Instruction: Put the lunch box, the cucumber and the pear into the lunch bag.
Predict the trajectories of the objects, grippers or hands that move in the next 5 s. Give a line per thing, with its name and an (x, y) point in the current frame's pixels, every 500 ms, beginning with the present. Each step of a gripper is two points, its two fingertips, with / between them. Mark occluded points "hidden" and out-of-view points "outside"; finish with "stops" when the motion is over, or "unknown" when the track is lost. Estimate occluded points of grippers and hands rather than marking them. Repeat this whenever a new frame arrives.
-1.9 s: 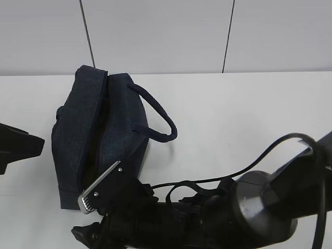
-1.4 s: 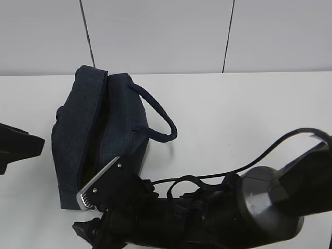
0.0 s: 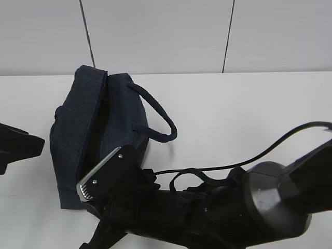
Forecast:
robot's left gripper: (27, 142)/(38, 146) (27, 142)/(38, 146) (32, 151)/(42, 156) (43, 156)/(58, 165) (35, 163)/(52, 172) (55, 172)/(66, 179) (70, 178)/(71, 178) stops
robot's right gripper: (89, 205)/(89, 205) (98, 208)/(98, 208) (95, 199)/(95, 199) (90, 189)/(90, 189) (91, 189)/(91, 189) (91, 190)/(91, 190) (91, 188)/(91, 188) (69, 146)/(69, 146) (78, 102)/(78, 102) (93, 78)/(93, 78) (100, 60)/(100, 60)

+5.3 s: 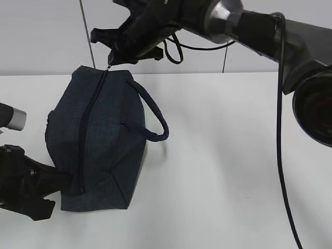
robot's left gripper: (71, 178)/(72, 178) (72, 179)/(72, 179) (72, 179)/(72, 179) (72, 179)/(72, 179) (72, 179)/(72, 179) (72, 179)/(72, 180) (72, 180)/(72, 180) (72, 180)/(72, 180) (72, 180)/(72, 180) (70, 181)/(74, 183) (55, 165)/(71, 172)
robot's right gripper: (113, 60)/(113, 60) (117, 64)/(117, 64) (116, 64)/(116, 64) (122, 65)/(122, 65) (126, 87)/(126, 87) (123, 74)/(123, 74) (122, 67)/(122, 67) (124, 72)/(124, 72) (127, 81)/(127, 81) (118, 59)/(123, 70) (133, 41)/(142, 49)

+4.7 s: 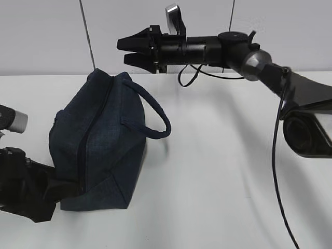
robot's left gripper: (66, 177)/(78, 184) (47, 156)/(64, 161) (42, 154)/(60, 159) (43, 154)/(58, 158) stops
robot's right gripper: (121, 46)/(127, 59) (134, 38)/(144, 46) (65, 26)/(77, 35) (71, 30)/(80, 36) (99, 43)/(109, 46) (103, 31)/(114, 34) outside (75, 3)/(87, 7) (81, 9)/(93, 12) (85, 24)/(97, 27) (108, 65)/(119, 65)

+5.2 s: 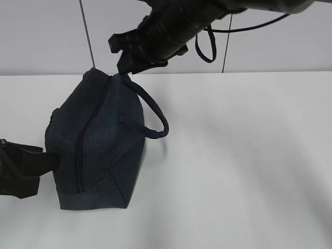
robot's left gripper: (46, 154)/(57, 157) (46, 154)/(57, 157) (46, 154)/(57, 157) (46, 154)/(57, 157) (51, 152)/(61, 156) outside outside stops
robot's right gripper: (120, 70)/(131, 70) (130, 51)/(142, 50) (211, 90)/(222, 84) (255, 78)/(268, 71) outside outside outside stops

